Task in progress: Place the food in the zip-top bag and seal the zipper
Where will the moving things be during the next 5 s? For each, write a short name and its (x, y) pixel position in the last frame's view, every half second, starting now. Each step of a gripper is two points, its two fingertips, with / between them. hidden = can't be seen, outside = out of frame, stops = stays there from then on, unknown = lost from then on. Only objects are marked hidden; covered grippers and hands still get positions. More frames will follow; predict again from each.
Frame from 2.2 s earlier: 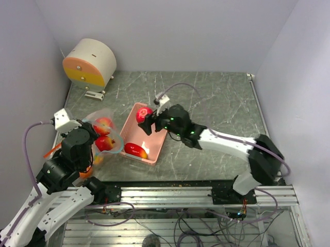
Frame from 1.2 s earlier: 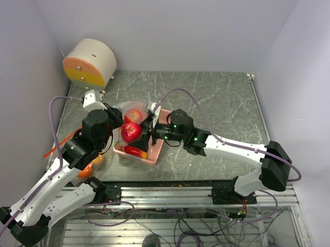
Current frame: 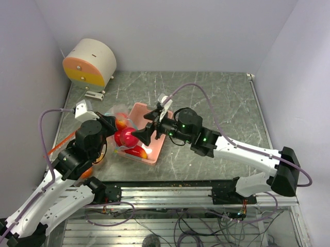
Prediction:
clear zip-top bag with blue zipper: (121, 129) (121, 129) (120, 129) (119, 129) (114, 121) (119, 120) (127, 116) (122, 118) (101, 122) (95, 124) (91, 129)
round red apple: (129, 137) (128, 139) (127, 139) (127, 137) (116, 124) (115, 120) (122, 120) (116, 125) (101, 132) (101, 134) (95, 139)
red pomegranate: (122, 138) (121, 138) (120, 139) (119, 138) (119, 124) (126, 129) (135, 123) (142, 119) hidden (86, 121) (83, 126)
red-yellow peach: (120, 121) (120, 122) (118, 123) (115, 123) (113, 115) (125, 115) (131, 114) (135, 113) hidden (96, 117) (90, 123)
robot's left gripper: (114, 116)/(114, 116) (112, 117)/(112, 117) (112, 117)/(112, 117) (109, 118)/(109, 118) (98, 119)/(98, 119) (102, 114)/(102, 114) (122, 111)/(122, 111) (107, 112)/(107, 112) (85, 106)/(85, 106) (75, 111)/(75, 111) (73, 113)/(73, 113)
robot's right gripper: (132, 132)/(143, 116) (140, 137)/(152, 128) (128, 126)/(135, 120) (131, 129)/(134, 127) (131, 108)/(131, 108) (131, 116)/(131, 116) (142, 101)/(143, 101) (141, 97)/(145, 92) (144, 119)/(149, 108) (136, 156)/(146, 144) (134, 153)/(145, 141)

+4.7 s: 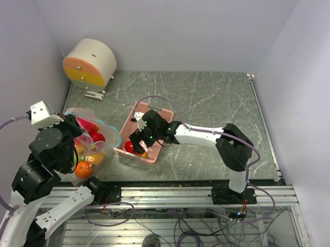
clear zip-top bag with blue zipper: (92, 131) (91, 128) (94, 127) (127, 122) (140, 130) (143, 131) (145, 129) (146, 131) (147, 132) (146, 131) (145, 129)
round red apple: (96, 141) (94, 138) (98, 137) (129, 131) (143, 137) (146, 136) (148, 133) (152, 135) (155, 135) (154, 135) (152, 133)
red and yellow mango: (135, 149) (138, 145) (143, 130) (158, 113) (160, 123) (155, 131) (150, 123) (150, 128) (150, 130) (148, 129) (146, 127)
red pomegranate: (82, 127) (84, 125) (87, 124) (121, 117) (137, 124) (139, 125) (138, 127) (137, 130) stops
red-yellow peach: (91, 127) (90, 119) (94, 119) (118, 126) (130, 135) (132, 138) stops
robot's left gripper: (73, 113)/(73, 113) (72, 115)/(72, 115) (76, 114)/(76, 114) (114, 106)/(114, 106) (134, 111)/(134, 111) (138, 114)/(138, 114) (139, 116)/(139, 116) (140, 118)/(140, 118) (132, 118)/(145, 116) (116, 118)/(127, 117) (121, 125)/(128, 127)
robot's right gripper: (134, 152)/(144, 140) (134, 151)/(143, 141) (141, 135)/(150, 128) (153, 118)/(160, 108) (156, 133)/(159, 120) (152, 144)/(156, 135) (146, 133)/(154, 128) (141, 130)/(154, 123) (146, 128)/(160, 119) (144, 136)/(153, 126) (141, 138)/(142, 137)

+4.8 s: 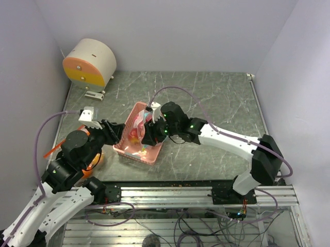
clear zip-top bag with blue zipper: (144, 131) (148, 126) (150, 122) (151, 122) (153, 124) (150, 120) (148, 123) (146, 127) (147, 127) (152, 121) (153, 123)
round red apple: (151, 135) (154, 128) (157, 125) (156, 125) (155, 127) (154, 127) (151, 133) (149, 138) (151, 140) (155, 131) (155, 135)
red and yellow mango: (145, 129) (147, 125) (149, 122) (150, 122) (151, 123) (147, 118) (146, 122) (146, 126) (145, 127) (148, 120) (148, 122)
red pomegranate: (136, 133) (135, 129) (136, 127) (137, 127) (142, 129) (142, 126) (139, 128) (137, 131) (136, 133) (141, 128) (141, 131)
red-yellow peach: (134, 138) (136, 134) (137, 132) (138, 133) (140, 134) (138, 132) (135, 135) (133, 139) (133, 140) (141, 134) (140, 138)
robot's left gripper: (117, 123)/(125, 124) (125, 127)/(134, 131) (130, 124)/(144, 137) (137, 121)/(147, 132) (143, 125)/(145, 127) (137, 122)/(137, 122) (133, 123)/(133, 123) (132, 122)/(132, 122) (130, 122)/(130, 122) (128, 123)/(128, 123) (134, 125)/(134, 125)
robot's right gripper: (142, 142)/(147, 137) (140, 118)/(140, 118) (140, 115)/(140, 114) (140, 115)/(140, 114) (138, 114)/(139, 114) (140, 114)/(146, 110) (156, 107)/(167, 102) (158, 114)/(167, 111) (161, 122)/(162, 121) (176, 102)/(177, 102) (168, 113)/(173, 108)

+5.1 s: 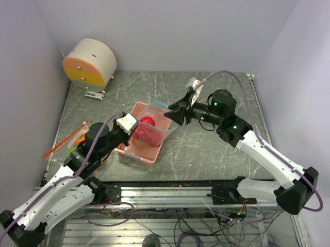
clear zip-top bag with blue zipper: (152, 125) (155, 129) (154, 130) (154, 129) (153, 130) (153, 130) (148, 130) (148, 129) (148, 130) (149, 131) (151, 131)
red and yellow mango: (147, 125) (150, 128) (148, 131) (148, 131) (147, 132) (147, 133) (145, 130) (145, 130) (145, 132) stops
red pomegranate: (140, 133) (143, 136) (141, 139) stops
robot's left gripper: (137, 125)/(137, 125) (141, 130)/(141, 130) (140, 131)/(140, 131) (139, 132)/(139, 132) (139, 133)/(139, 133) (138, 133)/(138, 133) (135, 131)/(135, 131) (135, 131)/(135, 131) stops
robot's right gripper: (164, 113)/(168, 107) (147, 129)/(146, 120) (137, 132)/(136, 125) (136, 130)/(136, 128) (137, 133)/(136, 129) (137, 131)/(137, 130) (148, 124)/(148, 123) (149, 126)/(148, 118) (139, 134)/(137, 124) (137, 129)/(136, 126) (137, 127)/(136, 126)

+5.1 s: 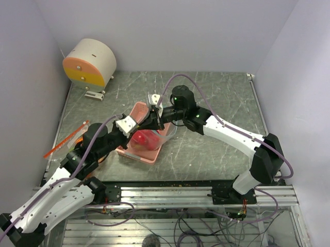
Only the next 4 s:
clear zip-top bag with blue zipper: (152, 131) (151, 131) (150, 131) (150, 131) (148, 132) (146, 133) (145, 132) (143, 130) (139, 129)
round red apple: (152, 142) (153, 141) (153, 141) (151, 142) (147, 143) (149, 141) (150, 138) (147, 137) (142, 137)
red and yellow mango: (145, 134) (145, 132) (145, 133) (145, 133) (142, 131) (143, 128) (142, 126) (140, 126) (134, 128)
red pomegranate: (139, 137) (140, 138) (140, 138) (139, 138) (134, 137) (133, 136) (133, 134) (131, 134) (128, 135)
red-yellow peach: (139, 145) (140, 147) (139, 146) (137, 146) (133, 146) (135, 146) (136, 144) (135, 144) (131, 147)
robot's left gripper: (138, 130)/(138, 130) (139, 130)/(139, 130) (139, 130)/(139, 130) (136, 129)/(136, 129) (131, 127)/(131, 127) (119, 123)/(119, 123) (120, 123)/(120, 123) (120, 123)/(120, 123) (115, 118)/(133, 126)
robot's right gripper: (137, 128)/(137, 127) (138, 131)/(137, 124) (137, 129)/(137, 126) (139, 127)/(139, 126) (145, 123)/(145, 122) (162, 114)/(162, 113) (172, 110)/(172, 109) (174, 109)/(178, 101) (177, 98)/(190, 91)

